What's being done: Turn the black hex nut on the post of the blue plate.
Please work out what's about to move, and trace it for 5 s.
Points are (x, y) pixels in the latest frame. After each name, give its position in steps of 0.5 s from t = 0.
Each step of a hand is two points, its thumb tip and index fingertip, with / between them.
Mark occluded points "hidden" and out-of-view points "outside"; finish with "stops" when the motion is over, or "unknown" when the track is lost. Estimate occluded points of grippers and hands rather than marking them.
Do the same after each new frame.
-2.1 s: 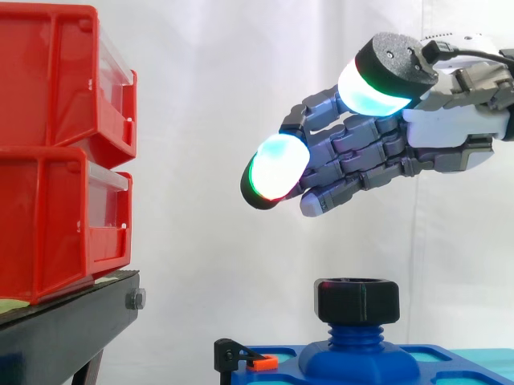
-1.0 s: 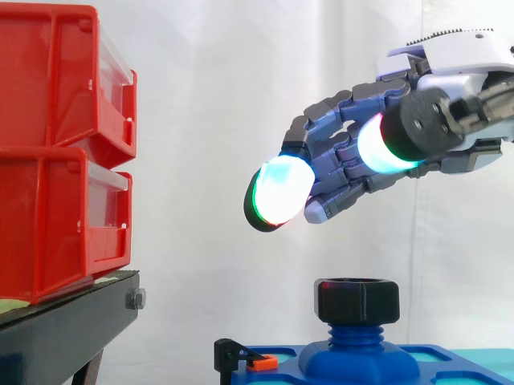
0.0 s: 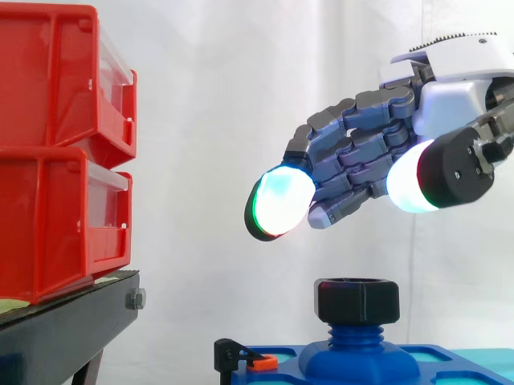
five-fingered robot hand: (392, 185)/(267, 229) (366, 136)/(269, 230) (360, 134)/(270, 237) (363, 154)/(275, 252) (355, 193)/(271, 289) (340, 227)/(261, 322) (317, 220)/(237, 318) (315, 213)/(235, 312) (323, 209)/(247, 311) (339, 201)/(266, 304) (353, 195)/(282, 299)

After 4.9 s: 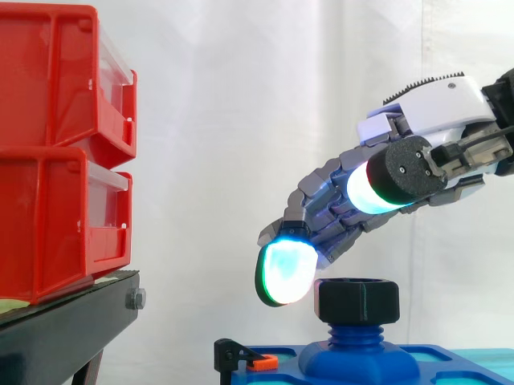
five-fingered robot hand: (353, 195)/(280, 298) (356, 194)/(287, 299) (360, 194)/(295, 300) (366, 192)/(303, 299) (380, 183)/(317, 292) (396, 180)/(331, 289) (412, 179)/(343, 291) (425, 190)/(342, 297) (432, 167)/(349, 284) (436, 164)/(354, 284) (447, 163)/(372, 286)

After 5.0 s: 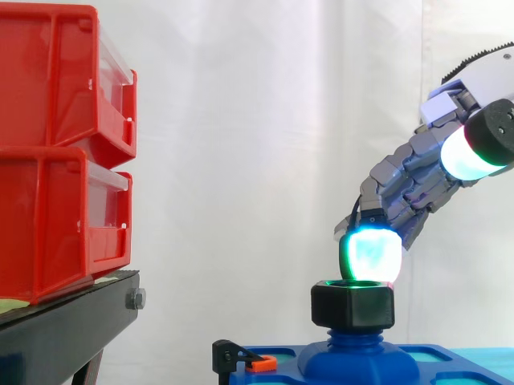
five-fingered robot hand: (447, 163)/(372, 286) (457, 136)/(392, 267) (433, 77)/(362, 213) (381, 8)/(294, 149) (363, 19)/(273, 161) (352, 41)/(264, 181) (355, 82)/(274, 214) (355, 93)/(274, 211) (365, 131)/(272, 211) (377, 169)/(270, 209) (370, 160)/(263, 200)

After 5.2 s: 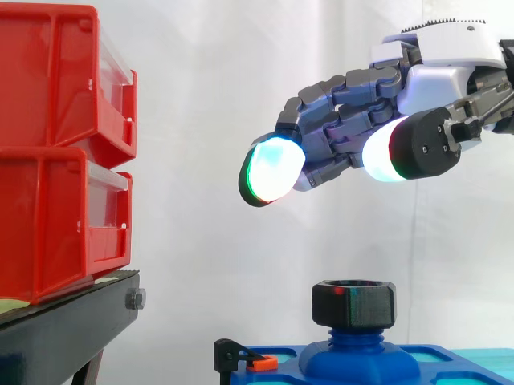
five-fingered robot hand: (368, 157)/(260, 197) (354, 201)/(247, 237) (363, 194)/(255, 240) (377, 217)/(266, 262) (335, 174)/(239, 246) (343, 196)/(252, 272) (346, 205)/(266, 288) (345, 204)/(279, 300) (351, 216)/(287, 308) (356, 220)/(294, 309) (360, 221)/(301, 309)

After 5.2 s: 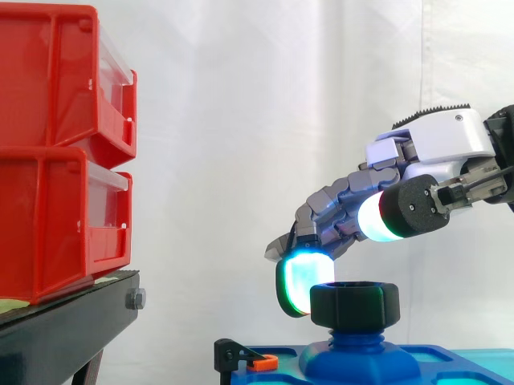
five-fingered robot hand: (362, 221)/(304, 310) (373, 190)/(313, 282) (378, 161)/(302, 237) (362, 158)/(257, 194) (334, 176)/(224, 222) (330, 176)/(228, 275) (369, 285)/(241, 302) (371, 260)/(247, 303) (386, 285)/(260, 311) (382, 257)/(254, 285) (384, 241)/(252, 270)

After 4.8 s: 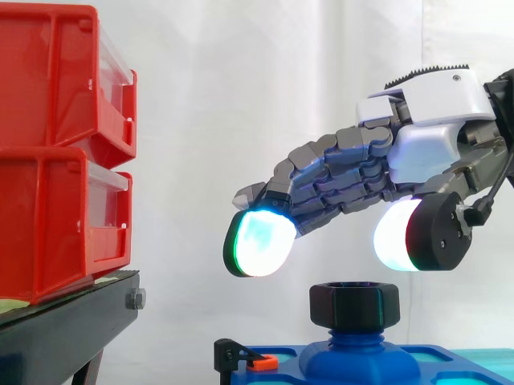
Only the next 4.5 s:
five-fingered robot hand: (379, 241)/(251, 269) (389, 241)/(255, 272) (394, 242)/(260, 278) (398, 241)/(266, 292) (396, 225)/(281, 301) (394, 219)/(288, 305) (389, 214)/(289, 303) (394, 215)/(293, 305) (411, 219)/(302, 307) (427, 206)/(316, 294)

